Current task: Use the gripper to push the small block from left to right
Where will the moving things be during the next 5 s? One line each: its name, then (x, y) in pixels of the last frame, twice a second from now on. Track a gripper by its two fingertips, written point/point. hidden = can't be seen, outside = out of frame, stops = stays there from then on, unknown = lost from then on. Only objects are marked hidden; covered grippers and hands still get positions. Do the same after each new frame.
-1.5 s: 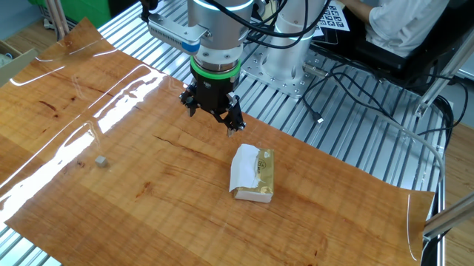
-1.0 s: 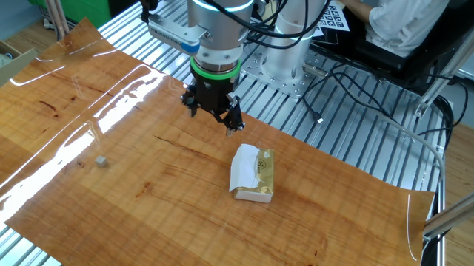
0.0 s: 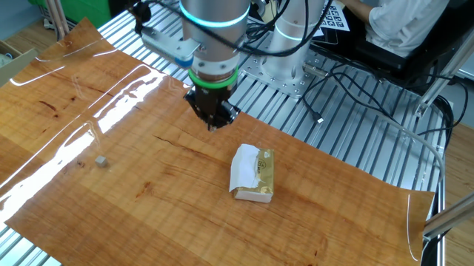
gripper: (213, 129)/(209, 126) (209, 129)/(207, 128) (209, 130)/(207, 129) (209, 130)/(207, 129) (209, 130)/(207, 129) (187, 136)/(187, 136) (171, 135)/(171, 135) (161, 134)/(161, 134) (149, 136)/(149, 136) (140, 135)/(140, 135) (141, 135)/(141, 135)

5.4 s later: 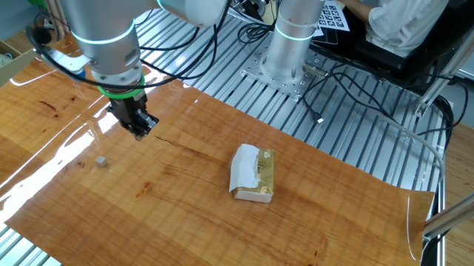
gripper: (139, 137)/(139, 137) (141, 136)/(141, 136) (140, 136)/(140, 136) (118, 142)/(118, 142) (101, 142)/(101, 142) (96, 146)/(96, 146) (97, 149)/(97, 149) (96, 151)/(96, 151) stops

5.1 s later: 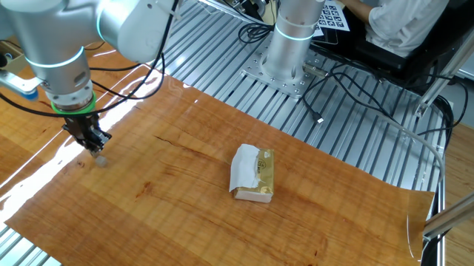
small gray block: (101, 161) (104, 163) (108, 169) (109, 170) (109, 170) (110, 171) (116, 174) (124, 178) (132, 183) (135, 186) (138, 189)
gripper: (96, 153)/(96, 153) (100, 155)/(100, 155) (109, 159)/(109, 159) (111, 162)/(111, 162) (107, 160)/(107, 160) (103, 164)/(103, 164) (111, 168)/(111, 168) (118, 173)/(118, 173) (130, 177)/(130, 177) (141, 182)/(141, 182) (145, 183)/(145, 183)

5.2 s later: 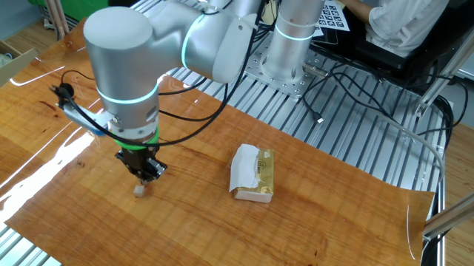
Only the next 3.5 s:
gripper: (145, 181)/(145, 181) (139, 179)/(139, 179) (132, 183)/(132, 183) (136, 187)/(136, 187) (143, 185)/(143, 185) (144, 182)/(144, 182) (141, 147)/(141, 147) (149, 121)/(149, 121)

